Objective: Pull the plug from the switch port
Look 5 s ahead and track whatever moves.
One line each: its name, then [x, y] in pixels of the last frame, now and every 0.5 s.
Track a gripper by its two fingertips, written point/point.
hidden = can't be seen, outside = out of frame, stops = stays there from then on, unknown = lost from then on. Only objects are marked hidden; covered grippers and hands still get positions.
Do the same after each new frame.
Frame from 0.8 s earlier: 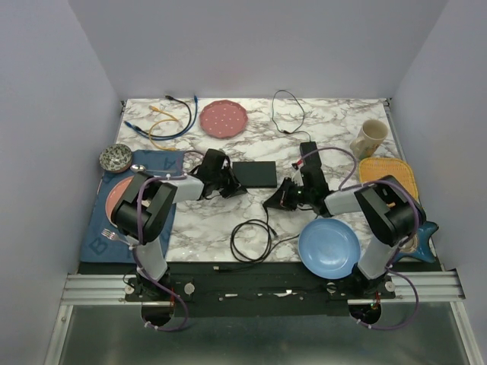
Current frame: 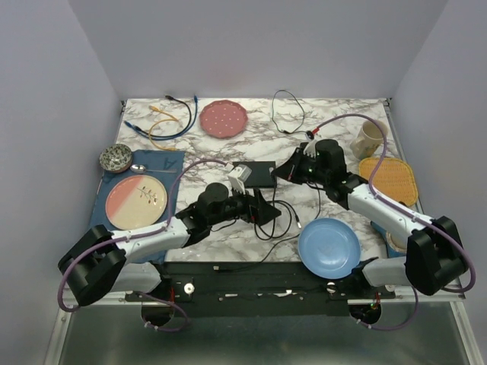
black coiled network cable: [275, 216] [267, 211] [250, 181] [193, 138] [171, 148] [167, 148] stops
black network switch: [254, 174] [254, 174] [254, 174] [254, 174] [254, 174] [254, 174] [254, 174] [254, 174] [248, 182] [246, 207] [246, 207]
robot's left gripper: [264, 204]/[280, 210] [279, 213]/[279, 213] [259, 164]/[259, 164] [179, 93]/[179, 93] [160, 104]/[178, 89] [196, 162]/[214, 149] [222, 166]/[222, 165] [229, 171]/[229, 171] [226, 181]/[226, 181] [219, 207]/[219, 207] [187, 178]/[209, 168]
robot's right gripper: [274, 172]/[274, 172] [277, 172]/[278, 173] [298, 163]/[305, 163] [292, 184]/[298, 186] [286, 186]/[292, 187] [280, 182]/[284, 183] [282, 173]/[282, 173] [281, 174]/[281, 174] [272, 185]/[272, 185] [272, 205]/[272, 205] [283, 172]/[306, 173]

